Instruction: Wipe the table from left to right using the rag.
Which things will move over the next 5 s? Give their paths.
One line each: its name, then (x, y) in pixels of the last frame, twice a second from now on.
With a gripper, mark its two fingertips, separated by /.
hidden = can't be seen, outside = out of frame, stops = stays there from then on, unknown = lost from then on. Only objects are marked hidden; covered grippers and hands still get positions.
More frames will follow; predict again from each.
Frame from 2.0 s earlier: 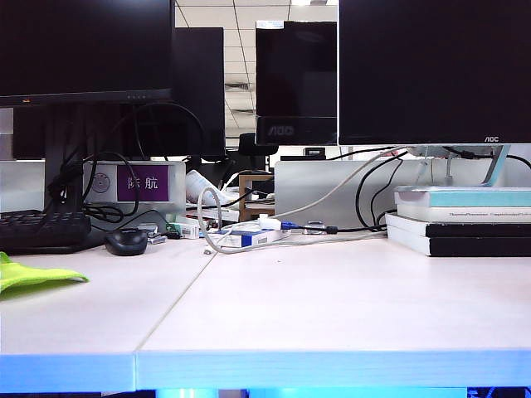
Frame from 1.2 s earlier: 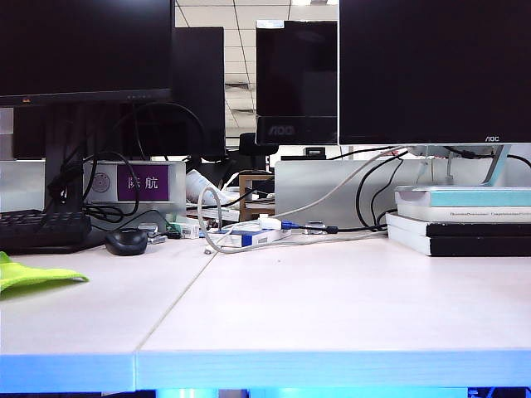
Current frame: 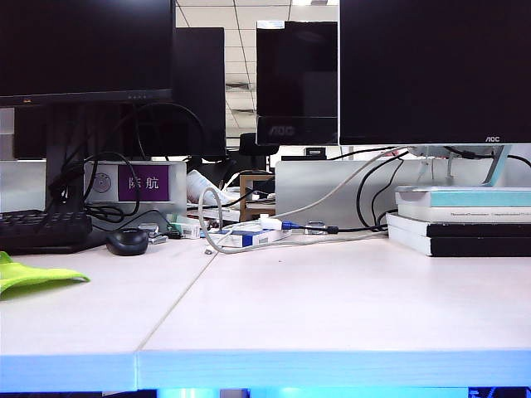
lime green rag: (10, 275) (10, 275) (10, 275) (10, 275) (10, 275) (10, 275) (9, 275) (14, 276) (58, 293) (182, 302) (277, 303)
robot's left gripper: outside outside outside outside outside outside outside outside (61, 306)/(63, 307) (166, 314)/(168, 315) (285, 309)/(287, 309)

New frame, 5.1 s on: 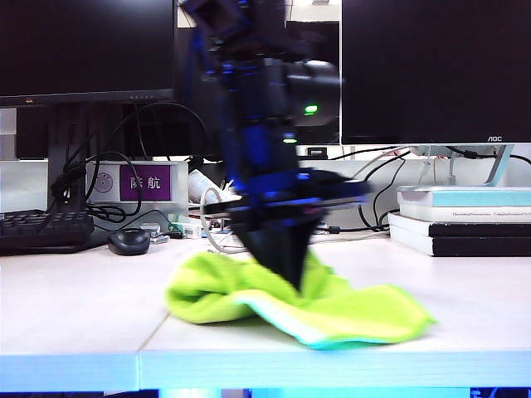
lime green rag: (295, 303) (365, 307) (401, 309) (484, 304) (514, 301) (529, 301) (529, 299) (529, 298) (529, 297) (529, 295) (529, 285)
robot's left gripper: (297, 310)/(300, 311) (355, 314)/(358, 314) (393, 317)/(396, 318) (492, 316)/(497, 316) outside outside outside outside outside outside outside

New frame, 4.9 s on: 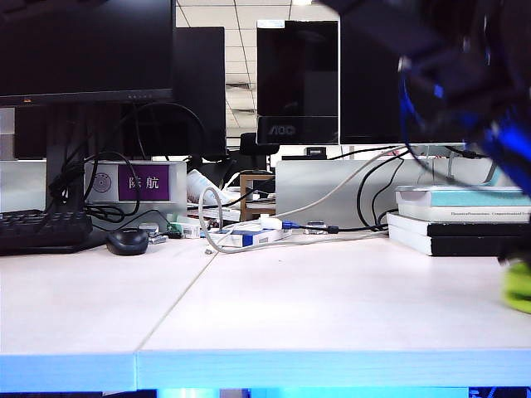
lime green rag: (529, 290) (529, 251) (511, 221) (475, 201) (430, 166) (433, 166) (431, 262) stops
robot's left gripper: outside outside (477, 192)/outside (443, 138)/(515, 97) (419, 61)/(482, 6) (418, 38)/outside (395, 33)/outside outside outside outside outside
robot's right gripper: outside outside outside outside outside outside outside outside (517, 46)/(517, 46) outside (529, 195)/(529, 195)

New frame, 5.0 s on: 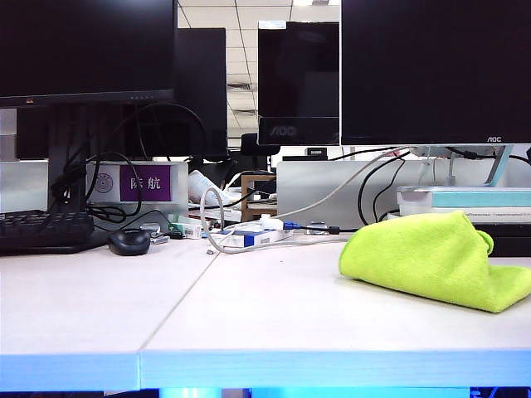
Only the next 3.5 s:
robot's right gripper: (529, 195)/(529, 195) (529, 195)/(529, 195) (529, 195)/(529, 195) (529, 193)/(529, 193) (529, 193)/(529, 193) outside outside outside

